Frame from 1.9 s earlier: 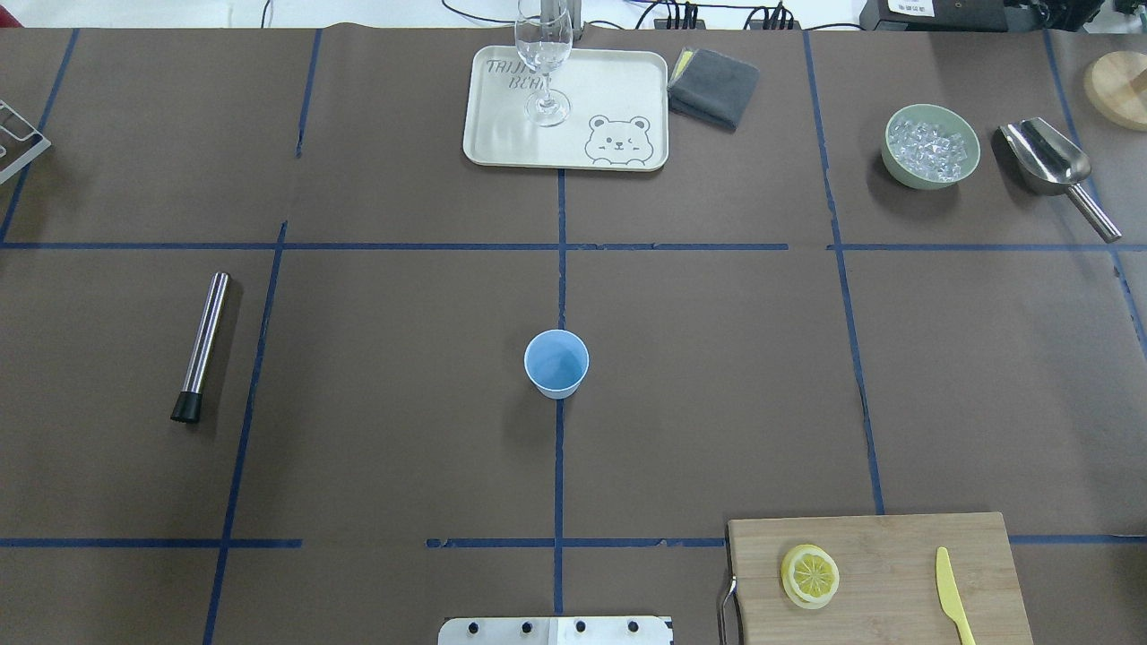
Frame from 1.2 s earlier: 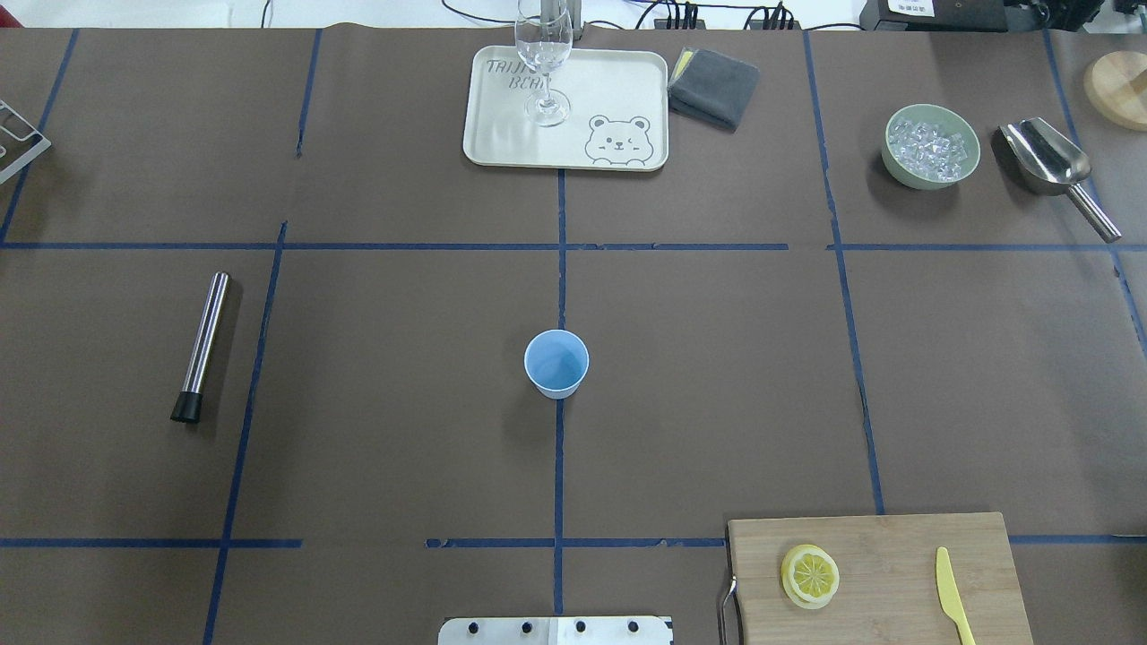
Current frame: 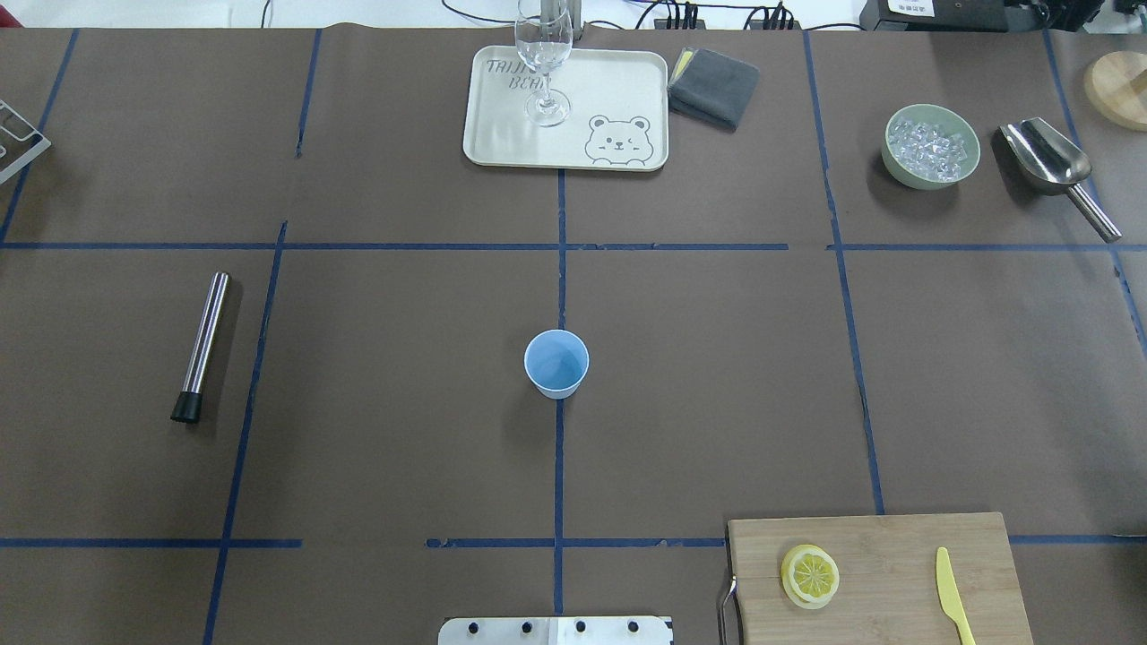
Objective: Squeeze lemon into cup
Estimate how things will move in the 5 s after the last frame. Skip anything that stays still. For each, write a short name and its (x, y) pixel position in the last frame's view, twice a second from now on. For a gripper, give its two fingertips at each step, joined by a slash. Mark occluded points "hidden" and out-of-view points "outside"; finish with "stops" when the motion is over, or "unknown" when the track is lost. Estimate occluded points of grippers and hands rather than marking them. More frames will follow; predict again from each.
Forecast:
lemon slice: (812, 573) (812, 573) (812, 573) (812, 573) (812, 573) (812, 573) (812, 573) (812, 573) (812, 572) (808, 562) (797, 548)
robot's right gripper: outside (1053, 295)/(1115, 269) (893, 388)/(966, 373) (802, 496)/(879, 489) (781, 553)/(856, 553) (776, 563)/(849, 563) (775, 569)/(845, 568) (780, 572)/(837, 571) (782, 575)/(831, 573) (779, 569)/(827, 568) (774, 554)/(823, 554)

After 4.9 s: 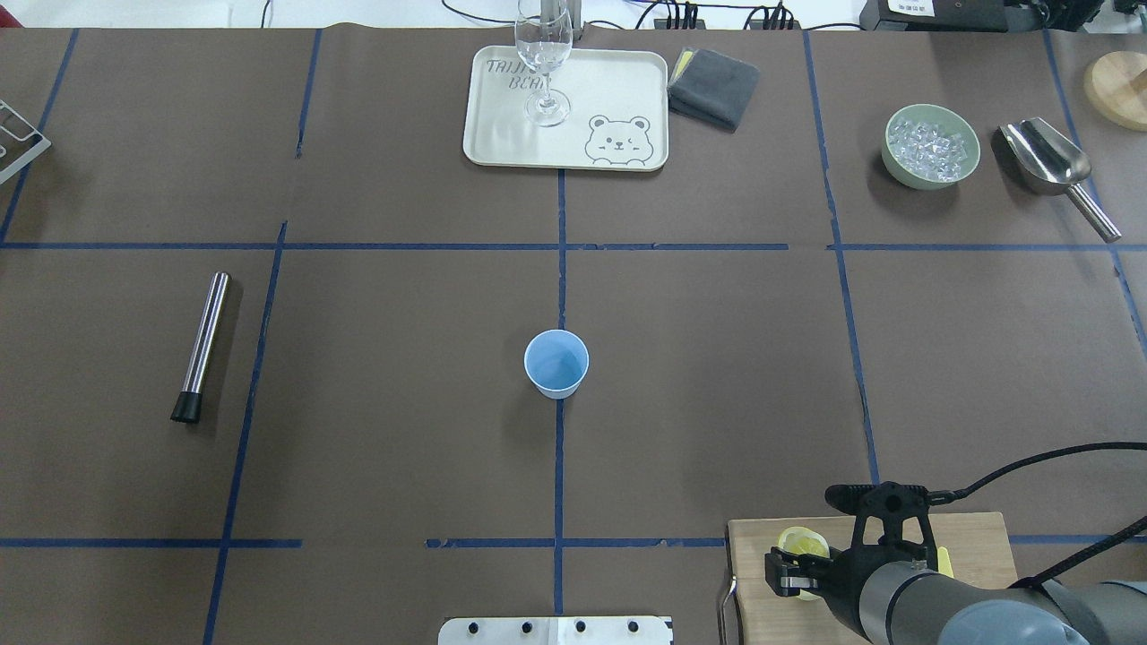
lemon slice: (805, 554) (763, 521) (721, 489) (679, 457) (623, 389) (569, 342) (552, 353) hidden hidden hidden (557, 371)
robot's right gripper: (775, 558)/(824, 558) (769, 536)/(814, 537) (729, 517)/(775, 519) (654, 454)/(703, 461) (584, 353)/(633, 359) (539, 325)/(585, 330) (534, 347)/(579, 351) (538, 359)/(573, 362) (517, 361)/(586, 365) (516, 357)/(592, 358) (579, 303)/(655, 293)

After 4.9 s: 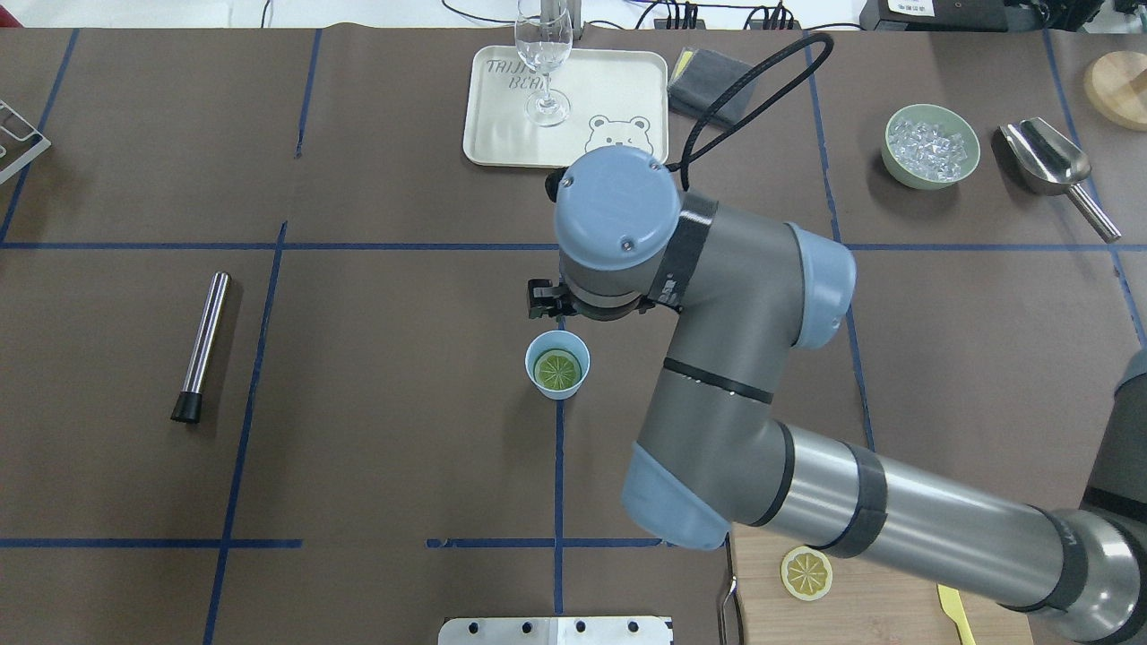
robot's left gripper: outside outside outside outside outside (34, 202)/(94, 222) (152, 238)/(193, 243) (186, 267)/(227, 272) (198, 288)/(238, 294) (208, 291)/(235, 295) (216, 288)/(235, 291)
robot's right gripper: (561, 315)/(636, 307) (692, 236)/(766, 220) (876, 224)/(947, 213) (1086, 204)/outside outside outside stops

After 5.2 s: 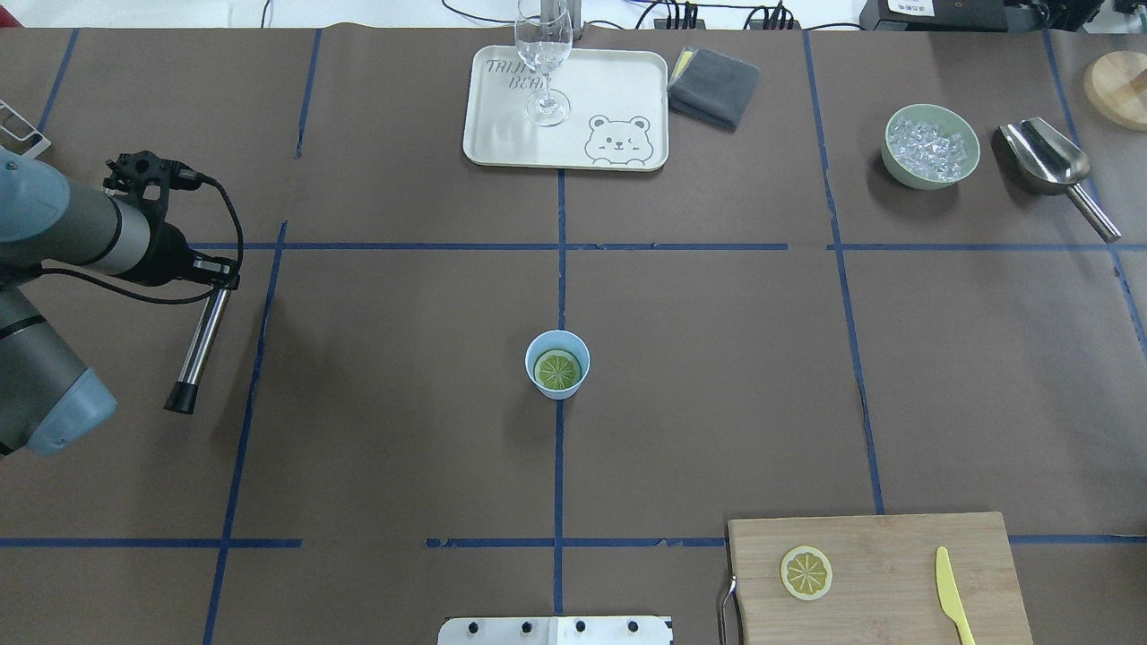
steel muddler with black tip: (203, 337) (211, 254) (268, 158) (326, 141) (396, 140) (459, 182) (518, 247) (551, 291) (553, 307) (555, 317) (552, 277)
robot's left gripper: (219, 279)/(237, 283) (229, 186)/(247, 194) (295, 93)/(311, 107) (323, 56)/(336, 76) (376, 49)/(386, 73) (500, 140)/(512, 163) (539, 211)/(552, 231) (551, 245)/(564, 265) (550, 263)/(563, 282) (554, 272)/(567, 291) (548, 226)/(562, 246)

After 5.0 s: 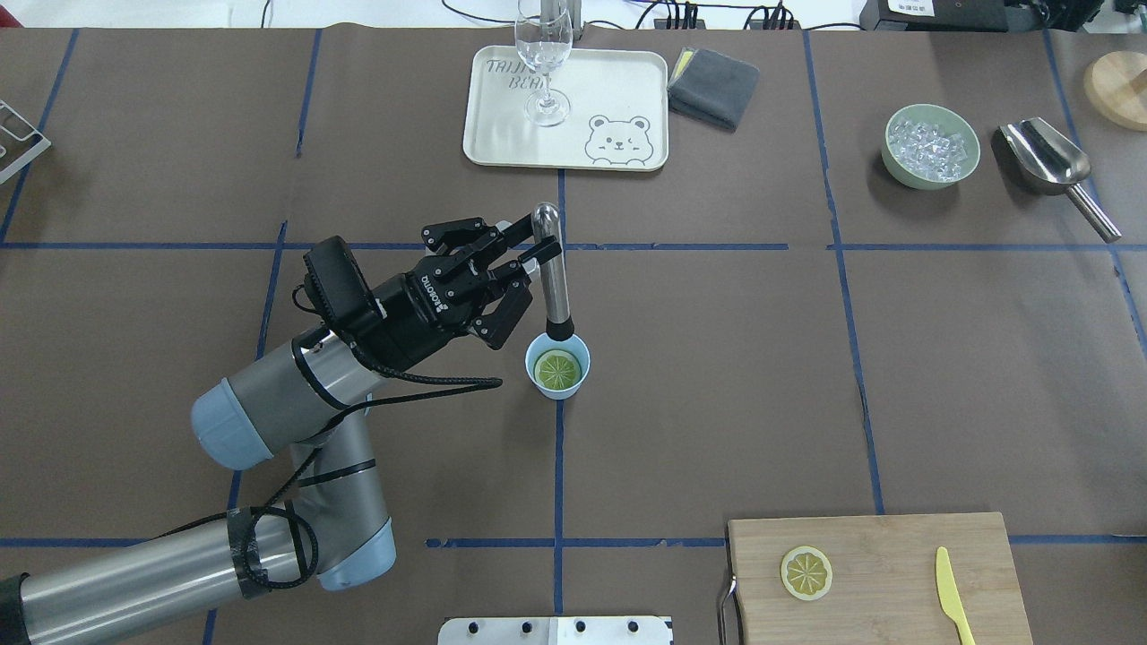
steel muddler with black tip: (552, 272) (486, 207) (431, 190) (329, 187) (226, 209) (170, 250) (153, 286) (187, 326) (199, 346) (204, 355) (204, 355)
robot's left gripper: (545, 219)/(559, 240) (481, 151)/(497, 168) (452, 124)/(469, 139) (368, 122)/(387, 136) (227, 138)/(248, 149) (169, 197)/(191, 201) (159, 232)/(180, 232) (194, 274)/(213, 274) (211, 293)/(230, 295) (200, 296)/(240, 302) (155, 258)/(218, 267)

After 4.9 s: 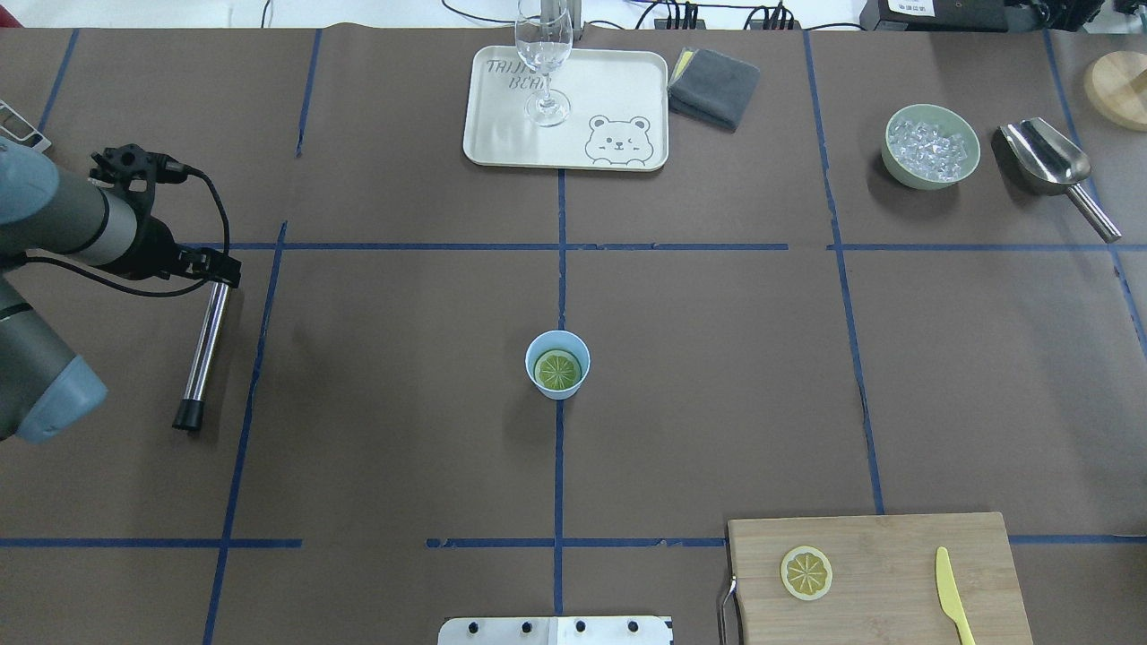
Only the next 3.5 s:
robot's left gripper: (172, 271)/(234, 280) outside/(21, 204) outside outside outside outside stops

